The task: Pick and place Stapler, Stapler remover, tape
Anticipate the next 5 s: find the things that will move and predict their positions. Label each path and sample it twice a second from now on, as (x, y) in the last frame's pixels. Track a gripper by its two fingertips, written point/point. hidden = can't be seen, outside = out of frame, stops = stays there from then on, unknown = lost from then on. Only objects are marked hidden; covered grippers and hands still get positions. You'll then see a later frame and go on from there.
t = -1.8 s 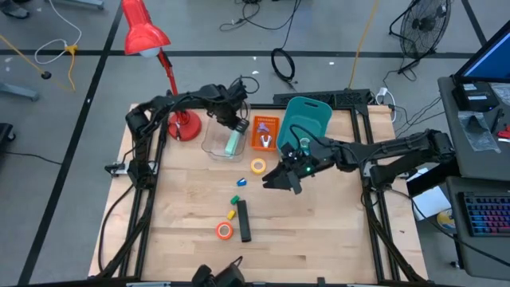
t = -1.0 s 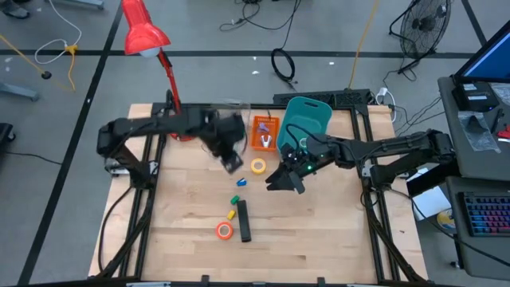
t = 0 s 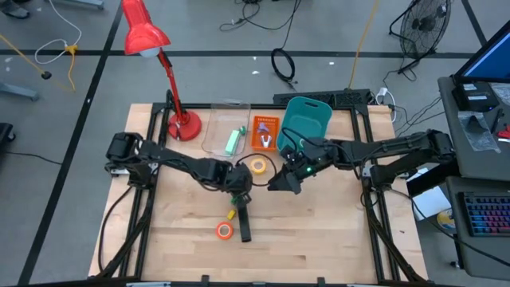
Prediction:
robot's left gripper: (241, 184)/(243, 188) (239, 174)/(245, 187) (239, 176)/(242, 187) (236, 177)/(239, 188) (238, 170)/(241, 180) (239, 166)/(243, 176) (236, 165)/(241, 174) (235, 162)/(240, 172) (237, 163)/(242, 172) (240, 170)/(241, 171) (250, 192)/(250, 192)
robot's right gripper: (268, 189)/(269, 184) (271, 200)/(271, 195) (272, 201)/(272, 196) (272, 201)/(272, 195) (272, 203)/(272, 197) (273, 206)/(273, 200) stops

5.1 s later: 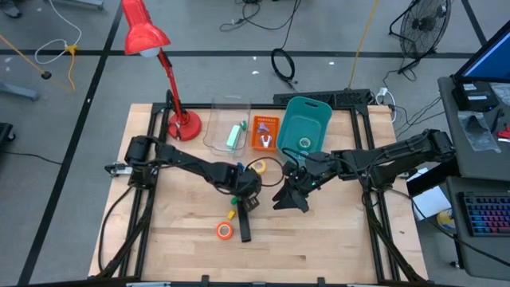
robot's left gripper: (249, 193)/(249, 193) (243, 167)/(243, 168) (240, 163)/(241, 169) (238, 168)/(235, 185) (241, 162)/(239, 174) (242, 160)/(240, 172) (241, 165)/(239, 174) (238, 166)/(238, 173) (246, 164)/(246, 171) (248, 176)/(254, 177) (231, 169)/(238, 171)
robot's right gripper: (273, 207)/(273, 201) (273, 207)/(273, 201) (278, 202)/(276, 196) (281, 197)/(278, 191) (280, 195)/(278, 189) (279, 194)/(277, 188) (279, 194)/(278, 188) (279, 194)/(278, 188) (279, 194)/(278, 188) (280, 196)/(278, 190) (281, 199)/(279, 193)

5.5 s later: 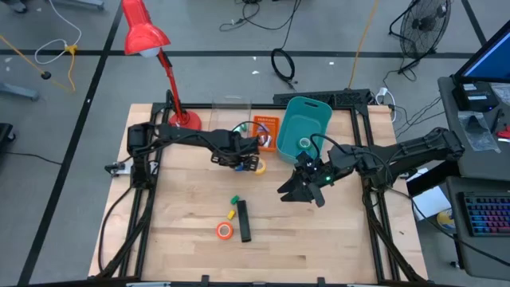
small blue stapler: (239, 167) (240, 167) (240, 167) (241, 172) (239, 174) (240, 176) (241, 177) (241, 177) hidden hidden hidden
robot's left gripper: (231, 165)/(244, 167) (235, 166)/(246, 168) (237, 166)/(244, 168) (238, 169)/(243, 170) (235, 172)/(241, 174) (231, 174)/(240, 178) (231, 176)/(238, 179) (233, 176)/(237, 178) (234, 177)/(236, 178) (236, 175)/(238, 176) (247, 160)/(248, 160)

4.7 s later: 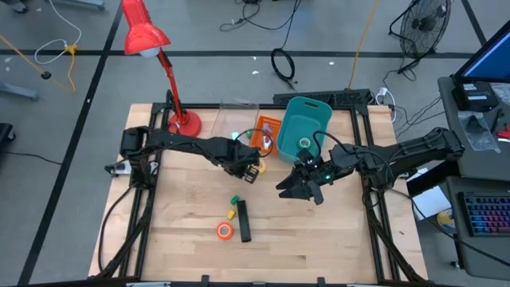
teal plastic bin: (304, 129) (304, 129) (304, 129) (304, 129) (304, 129) (304, 129) (304, 129) (317, 130) (333, 130) stops
green tape roll: (304, 143) (304, 143) (304, 143) (304, 143) (304, 143) (304, 143) (304, 143) (313, 142) (324, 140) stops
blue tape roll: hidden hidden hidden (303, 155) (303, 155) (303, 155) (304, 155) (306, 149) (309, 143) stops
robot's left gripper: (238, 172)/(240, 173) (248, 142)/(249, 142) (246, 132)/(247, 132) (246, 170)/(246, 170) (240, 197)/(240, 197) (233, 201)/(233, 202) stops
robot's right gripper: (279, 195)/(277, 188) (279, 195)/(277, 188) (279, 196)/(278, 190) (299, 188)/(304, 180) (293, 193)/(298, 185) (294, 186)/(300, 178) (294, 180)/(300, 172) (294, 184)/(299, 177) (292, 187)/(298, 181) (293, 184)/(298, 177) (295, 182)/(300, 175)

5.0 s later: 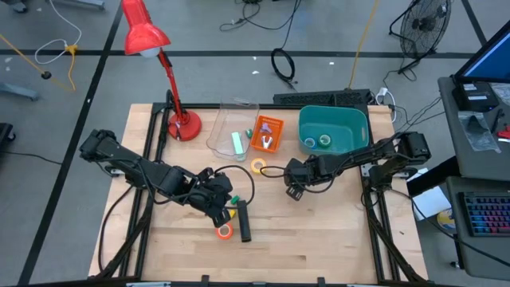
small blue stapler: hidden hidden hidden hidden hidden (282, 179) (274, 172) (271, 167) (274, 166) (271, 164) (268, 162)
robot's left gripper: (231, 198)/(232, 198) (231, 198)/(231, 199) (231, 198)/(231, 199) (231, 198)/(231, 199) (231, 198)/(231, 199) (231, 195)/(232, 196) (223, 168)/(224, 169) (244, 177)/(243, 179) (254, 142)/(255, 155) (258, 141)/(260, 162) (266, 151)/(267, 167)
robot's right gripper: (295, 182)/(300, 175) (298, 184)/(304, 178) (297, 184)/(303, 178) (293, 184)/(298, 178) (295, 182)/(296, 182) (276, 189)/(276, 189) (265, 182)/(265, 182) (276, 177)/(276, 177) (278, 177)/(278, 177) (272, 171)/(272, 171) (267, 173)/(267, 173)

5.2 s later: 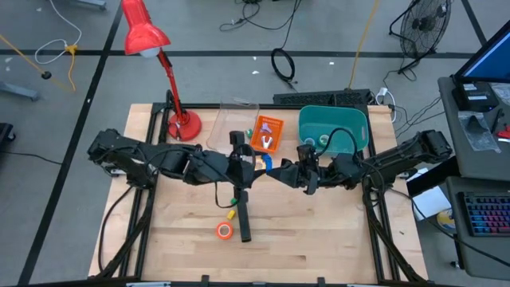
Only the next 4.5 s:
small blue stapler: (267, 162) (267, 162) (267, 163) (267, 163) (265, 160) (261, 158) (256, 158) (252, 157) stops
robot's left gripper: (268, 153)/(268, 169) (267, 151)/(269, 167) (266, 148)/(268, 163) (267, 154)/(268, 160) (266, 154)/(267, 159) (250, 145)/(251, 150) (247, 150)/(248, 155) (249, 154)/(250, 158) stops
robot's right gripper: (267, 172)/(267, 172) (267, 172)/(267, 172) (267, 172)/(267, 172) (267, 172)/(267, 172) (270, 168)/(267, 166) (273, 168)/(266, 164) (276, 154)/(270, 152) (268, 159)/(267, 159) (265, 153)/(265, 153) (242, 166)/(242, 166)

